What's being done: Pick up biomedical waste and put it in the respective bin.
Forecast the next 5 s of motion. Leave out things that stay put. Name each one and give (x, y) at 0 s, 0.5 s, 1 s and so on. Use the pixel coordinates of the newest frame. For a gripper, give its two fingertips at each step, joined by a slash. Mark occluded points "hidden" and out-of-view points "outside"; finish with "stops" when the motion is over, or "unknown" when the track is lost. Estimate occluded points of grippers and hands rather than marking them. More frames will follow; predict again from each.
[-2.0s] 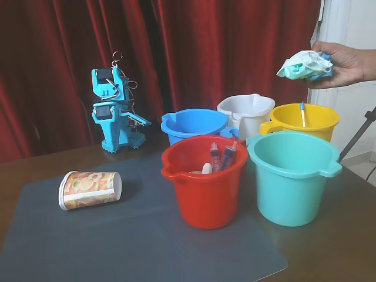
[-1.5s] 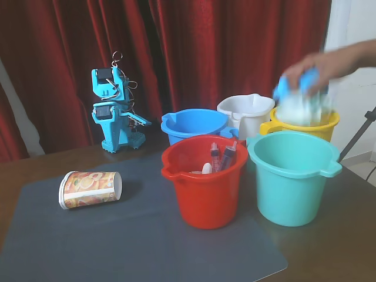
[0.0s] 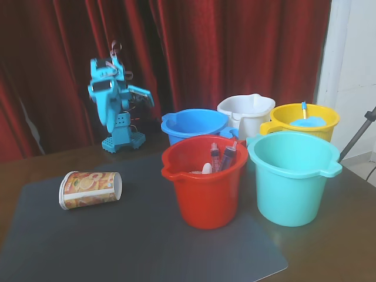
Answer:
gripper: (112, 133)/(107, 126) (95, 147)/(87, 150) (75, 153)/(50, 166) (85, 140)/(62, 155) (96, 139)/(73, 162) (104, 162)/(86, 182) (94, 171)/(79, 191) (84, 163)/(70, 183) (89, 175)/(75, 196) (94, 185)/(81, 204) (101, 195)/(93, 206)

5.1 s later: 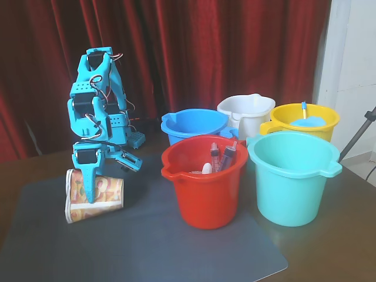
orange printed paper cup: (93, 196) (84, 193) (167, 106) (240, 81) (278, 119) (285, 138) (286, 175) stops
gripper: (100, 197)/(93, 206) (86, 195)/(82, 195) (125, 63)/(119, 62) (253, 84)/(251, 83) (286, 114)/(285, 114) (287, 106)/(280, 108) (281, 84)/(272, 85) (138, 53)/(138, 53) (124, 133)/(124, 133) (116, 151)/(116, 151) (105, 153)/(105, 153)

